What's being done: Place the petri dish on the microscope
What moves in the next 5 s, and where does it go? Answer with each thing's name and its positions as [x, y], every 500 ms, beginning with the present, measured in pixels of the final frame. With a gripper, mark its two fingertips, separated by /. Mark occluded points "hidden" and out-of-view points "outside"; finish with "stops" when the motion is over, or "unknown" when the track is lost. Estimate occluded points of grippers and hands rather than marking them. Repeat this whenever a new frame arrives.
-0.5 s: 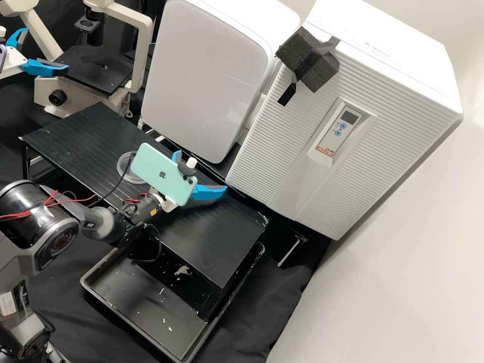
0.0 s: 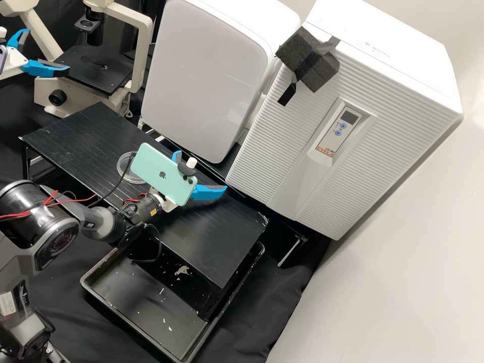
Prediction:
left gripper: [29, 30]/[70, 68] [67, 66]/[86, 108] [105, 103]/[103, 147] [131, 131]/[117, 175] [140, 140]/[123, 184] [145, 142]/[129, 186] [146, 144]/[133, 187] [146, 144]/[134, 188] stops

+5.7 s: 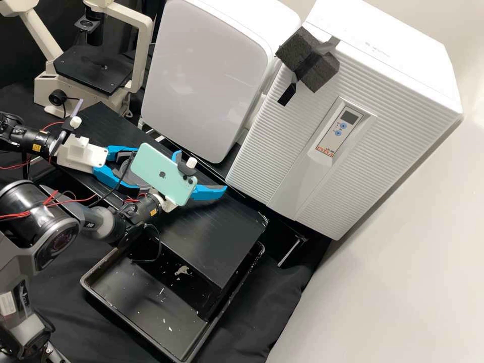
clear petri dish: [137, 171] [135, 171] [118, 141] [108, 105] [105, 90] [98, 74] [90, 63] [88, 58] [89, 57] [91, 59] [94, 61]
left gripper: [146, 152]/[140, 188] [144, 152]/[137, 185] [126, 122]/[124, 155] [110, 87]/[116, 117] [104, 73]/[116, 99] [93, 58]/[112, 81] [81, 48]/[105, 70] [78, 43]/[104, 65] [79, 42]/[105, 64] [81, 43]/[108, 66] [83, 45]/[110, 68]

